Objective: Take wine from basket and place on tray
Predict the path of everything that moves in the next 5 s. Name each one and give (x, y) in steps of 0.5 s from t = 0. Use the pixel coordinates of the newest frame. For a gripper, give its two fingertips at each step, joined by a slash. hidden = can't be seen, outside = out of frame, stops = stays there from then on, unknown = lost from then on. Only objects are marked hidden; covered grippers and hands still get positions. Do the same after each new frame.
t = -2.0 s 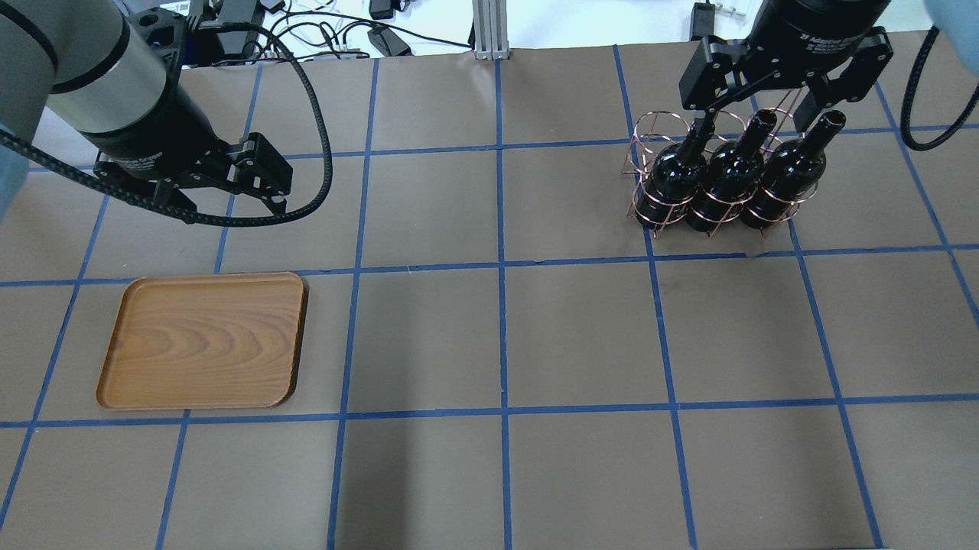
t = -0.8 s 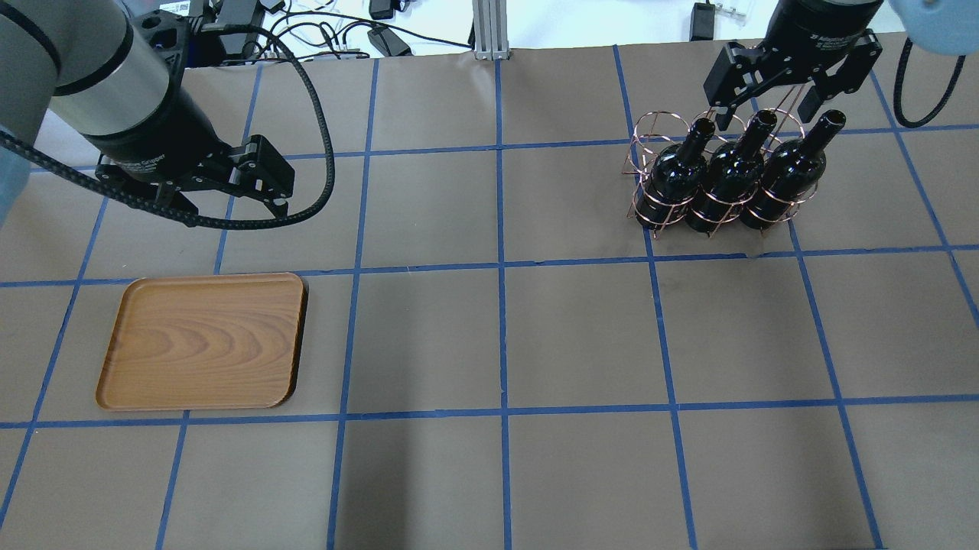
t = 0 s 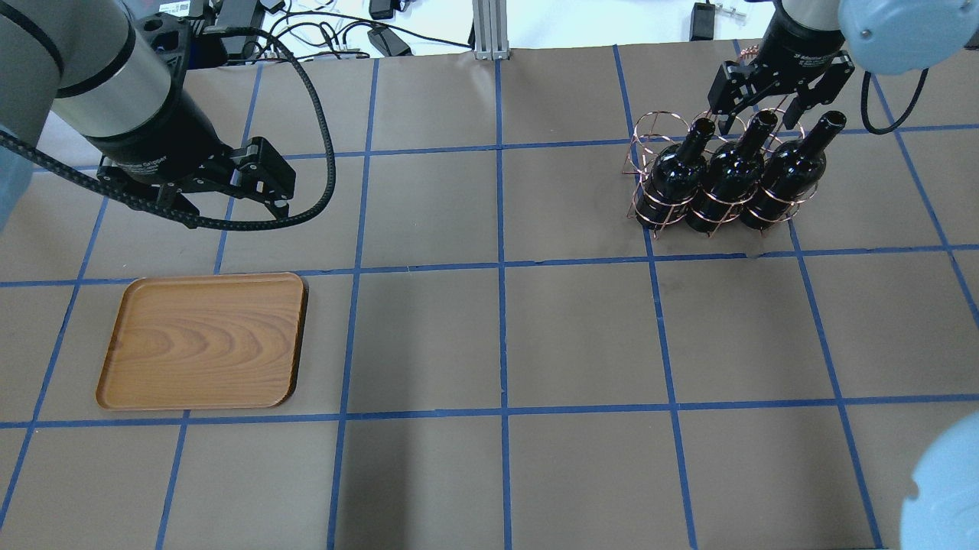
dark wine bottle: (731, 174) (731, 174) (742, 158) (763, 156) (725, 198) (577, 254) (474, 296) (423, 329) (415, 341) stops
robot's left gripper: (199, 220)/(282, 214) (197, 220)/(279, 214) (195, 221)/(278, 214) (195, 221)/(278, 215) (194, 221)/(276, 215) (183, 221)/(266, 215) (149, 212)/(231, 207) (125, 212)/(204, 206) (130, 215)/(208, 208) (170, 220)/(248, 213) (275, 250)/(350, 245)
robot's right gripper: (726, 129)/(787, 124) (732, 136)/(774, 133) (753, 122)/(777, 119) (803, 69)/(834, 67) (764, 154)/(797, 153) (575, 213)/(604, 216) (449, 258)/(475, 264) (398, 299)/(422, 305) (386, 298)/(425, 307) (430, 225)/(504, 237) (568, 173)/(649, 173)

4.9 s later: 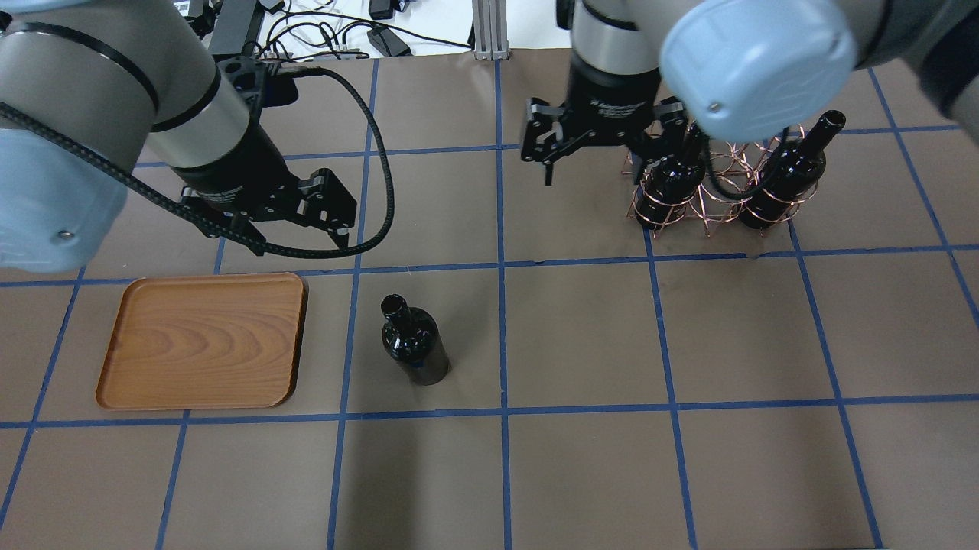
dark wine bottle: (415, 341) (415, 341) (415, 341) (415, 341) (415, 341) (380, 330) (300, 309) (221, 287) (199, 294) (181, 302) (165, 310)
robot's left gripper: (264, 247)/(340, 242) (336, 277)/(409, 273) (359, 300)/(427, 300) (365, 311)/(427, 312) (383, 315)/(415, 316) (386, 311)/(411, 312) (314, 267)/(339, 269) (172, 246)/(195, 251) (111, 260)/(132, 265) (104, 266)/(125, 271) (110, 268)/(130, 272)
robot's right gripper: (551, 179)/(631, 179) (641, 146)/(726, 145) (647, 143)/(734, 141) stops

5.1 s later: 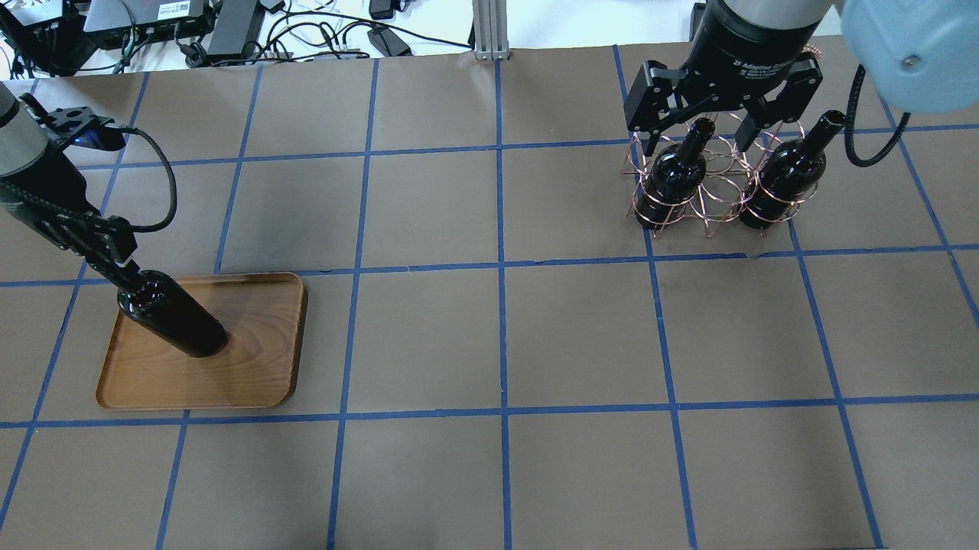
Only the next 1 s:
robot's left gripper: (110, 268)/(130, 273) (80, 268)/(133, 277) (67, 243)/(142, 243)

